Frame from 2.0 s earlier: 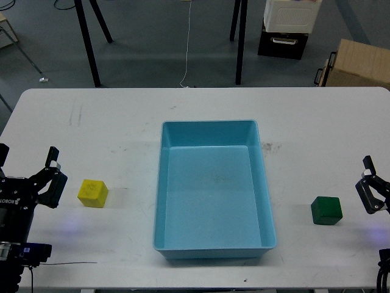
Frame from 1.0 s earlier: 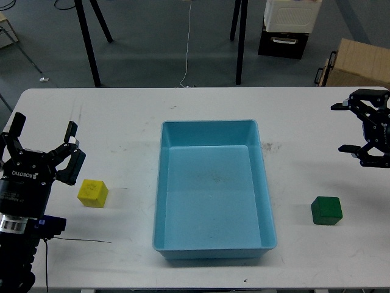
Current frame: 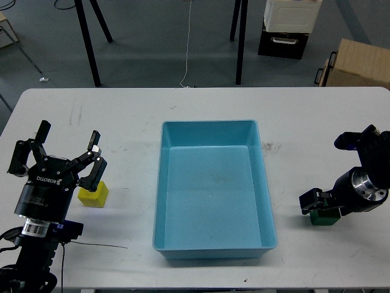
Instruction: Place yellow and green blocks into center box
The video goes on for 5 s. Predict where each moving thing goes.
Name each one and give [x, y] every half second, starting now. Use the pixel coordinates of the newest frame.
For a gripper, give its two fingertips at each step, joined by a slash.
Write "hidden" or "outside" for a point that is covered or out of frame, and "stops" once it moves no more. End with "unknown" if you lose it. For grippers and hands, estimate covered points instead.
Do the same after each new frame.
green block: [325, 211] [323, 211] [295, 157] [245, 178] [214, 201] stops
left gripper: [46, 123]/[96, 132] [50, 128]/[99, 137] [56, 130]/[105, 140] [58, 131]/[106, 141] [59, 131]/[107, 142] [60, 128]/[107, 139] [60, 122]/[108, 134] [55, 120]/[103, 131] [43, 115]/[93, 124] [17, 57]/[35, 62] [55, 0]/[77, 1]
right gripper: [303, 211]/[302, 199] [298, 217]/[297, 205] [282, 164]/[282, 152] [231, 187]/[230, 175] [214, 185]/[214, 173] [292, 68]/[304, 61] [375, 31]/[381, 11] [352, 138]/[389, 122] [342, 170]/[385, 156] [359, 168]/[389, 152] [359, 165]/[389, 149]

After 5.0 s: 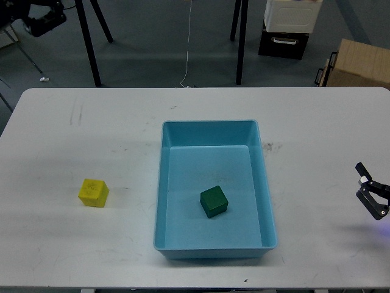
yellow block: [93, 193] [93, 193] [93, 193] [93, 193] [91, 194] [89, 195] [95, 182] [195, 143] [234, 183] [236, 188] [242, 183]
left gripper: [46, 0]/[68, 0] [110, 50]/[126, 55] [114, 118]/[123, 124] [118, 176]/[122, 182] [110, 181]/[114, 188] [100, 185]/[105, 194] [105, 172]/[111, 178] [205, 132]/[212, 139] [245, 172]/[252, 181] [242, 177]/[246, 184] [241, 126]/[246, 133]
right gripper: [359, 165]/[389, 149] [353, 167]/[389, 151] [347, 170]/[387, 153] [342, 172]/[386, 154] [342, 173]/[386, 156] [342, 175]/[386, 157] [342, 175]/[386, 158] [342, 176]/[386, 159] [344, 175]/[387, 158] [343, 177]/[386, 159] [337, 178]/[380, 158]

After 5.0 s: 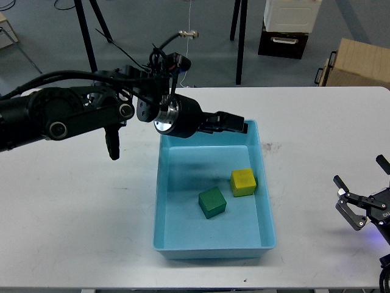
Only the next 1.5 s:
left gripper: [241, 121]/[246, 128] [125, 0]/[145, 1] [0, 75]/[50, 78] [11, 141]/[64, 145]
right gripper: [336, 178]/[380, 157] [313, 153]/[354, 129] [326, 155]/[370, 138] [324, 171]/[369, 155]

